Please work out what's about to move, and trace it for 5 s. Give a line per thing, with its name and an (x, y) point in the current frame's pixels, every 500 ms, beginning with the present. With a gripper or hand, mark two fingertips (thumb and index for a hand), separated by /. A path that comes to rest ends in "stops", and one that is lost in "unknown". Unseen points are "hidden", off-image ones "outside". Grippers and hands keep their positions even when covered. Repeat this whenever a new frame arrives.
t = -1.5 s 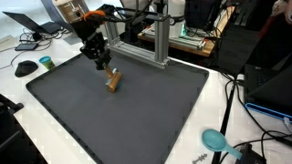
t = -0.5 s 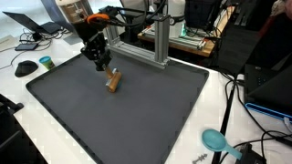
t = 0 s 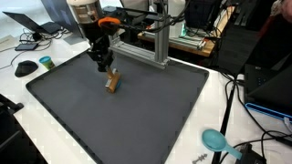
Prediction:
human hand: (289, 14)/(289, 22) (287, 13)/(288, 23) (284, 12)/(287, 24) (281, 12)/(285, 25) (279, 12)/(283, 25) (275, 12)/(280, 26) (272, 12)/(278, 26) (266, 11)/(274, 25) (266, 11)/(273, 25) (261, 10)/(268, 25) (256, 10)/(264, 24)
gripper: (107, 59)/(103, 66) (107, 59)/(104, 66) (107, 59)/(103, 65) (107, 59)/(103, 65) (106, 59)/(102, 65) (106, 59)/(102, 65) (105, 59)/(101, 65) (105, 59)/(101, 65) (102, 59)/(99, 65) (100, 59)/(97, 66) (99, 60)/(95, 66)

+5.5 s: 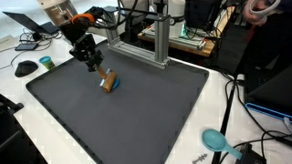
wooden hand roller: (107, 79) (105, 79) (103, 79) (94, 79) (88, 79) (95, 74) (101, 70) (104, 70) (103, 73) (103, 76) (109, 78)
gripper: (96, 60)/(93, 66) (95, 60)/(92, 66) (94, 59)/(90, 65) (81, 60)/(76, 66) (81, 59)/(77, 65) (81, 46)/(78, 52) (89, 45)/(91, 49) (91, 45)/(96, 48) (91, 49)/(98, 51) (90, 56)/(98, 58) (97, 60)/(105, 60)

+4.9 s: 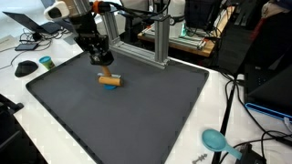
wooden hand roller: (109, 78) (109, 79) (106, 82) (104, 83) (106, 82) (106, 81) stops
gripper: (96, 59)/(105, 60) (97, 60)/(106, 61) (92, 65)/(101, 66) (94, 65)/(103, 67) (94, 63)/(104, 64) (95, 62)/(105, 63) stops

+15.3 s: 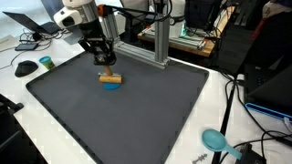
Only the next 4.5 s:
wooden hand roller: (110, 77) (110, 76) (110, 76) (110, 75) (111, 75) (114, 69) (120, 59) (119, 60) (115, 67) (111, 75)
gripper: (99, 60)/(109, 60) (99, 60)/(109, 60) (100, 59)/(109, 60) (100, 59)/(109, 59) (100, 59)/(109, 59) (102, 57)/(110, 57) (110, 49)/(118, 49) (110, 48)/(117, 47) (104, 48)/(113, 48) (100, 58)/(109, 58)

